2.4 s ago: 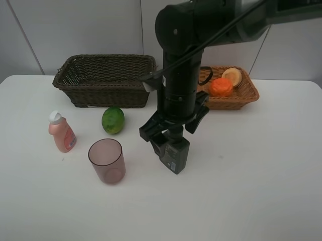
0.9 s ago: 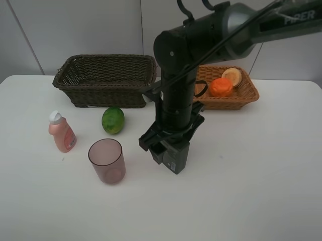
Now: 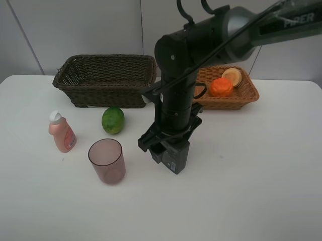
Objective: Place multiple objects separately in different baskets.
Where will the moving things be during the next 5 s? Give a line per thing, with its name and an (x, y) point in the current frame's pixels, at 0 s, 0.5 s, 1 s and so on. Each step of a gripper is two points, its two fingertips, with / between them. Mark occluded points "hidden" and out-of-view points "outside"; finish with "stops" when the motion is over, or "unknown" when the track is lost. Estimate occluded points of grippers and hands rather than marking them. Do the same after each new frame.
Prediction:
dark grey rectangular bottle: (174, 153) (174, 154) (175, 154) (172, 153) (170, 150) (174, 136) (175, 123) (161, 75) (141, 46) (125, 27) (126, 41)
right gripper: (157, 162)/(184, 144) (167, 156)/(179, 147) (169, 155)/(178, 148) (167, 153)/(176, 147) (165, 151)/(174, 144) (169, 137)/(179, 131) (170, 124)/(180, 118) (155, 75)/(165, 70) (136, 46)/(146, 41) (121, 26)/(130, 23) (120, 38)/(131, 37)

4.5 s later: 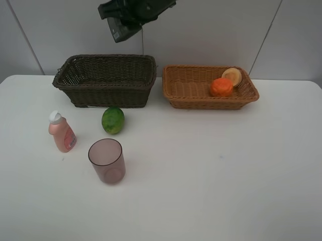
dark grey rectangular bottle: (125, 26) (126, 41) (126, 55) (126, 70) (125, 78) stops
right gripper: (121, 26)/(130, 23) (120, 38)/(131, 36) (118, 50)/(132, 50) (116, 59)/(133, 59) (113, 55)/(135, 53) (114, 55)/(136, 52) (117, 44)/(140, 40) (126, 11)/(154, 6) (155, 23)/(191, 12) (205, 49)/(239, 44) (255, 74)/(287, 76)

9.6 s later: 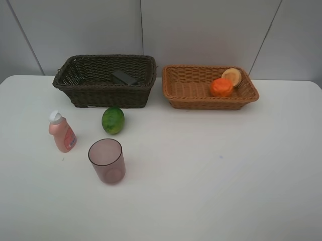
left gripper: outside outside outside outside outside outside outside outside (86, 124)/(71, 101) (110, 138)/(95, 116) (122, 151)/(108, 129)

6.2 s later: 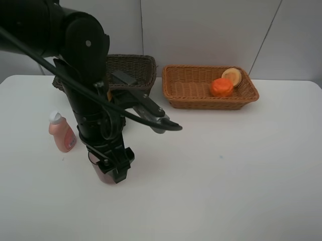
left gripper: (123, 177)/(111, 153) (124, 179)/(112, 155) (126, 181)/(112, 157) (125, 183)/(112, 159) (125, 184)/(111, 161) (126, 186)/(113, 162) (128, 187)/(115, 163) (127, 184)/(116, 164) (123, 176)/(119, 169) (123, 175)/(119, 169) (123, 174)/(119, 168)

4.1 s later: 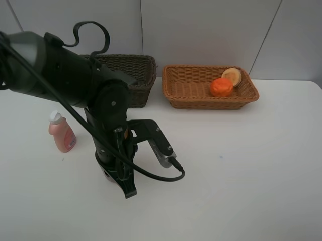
translucent pink cup: (112, 161) (112, 160) (113, 157) (119, 110) (100, 72) (60, 44) (60, 38) (75, 61) (78, 68) (79, 72) (85, 76)
left gripper: (123, 175)/(119, 169) (123, 174)/(119, 168) (124, 171)/(120, 165) (134, 122)/(130, 117) (120, 78)/(116, 74) (79, 51)/(75, 48) (78, 45)/(74, 42) (91, 67)/(87, 65) (92, 73)/(88, 71) (92, 76)/(88, 74) (97, 77)/(83, 74)

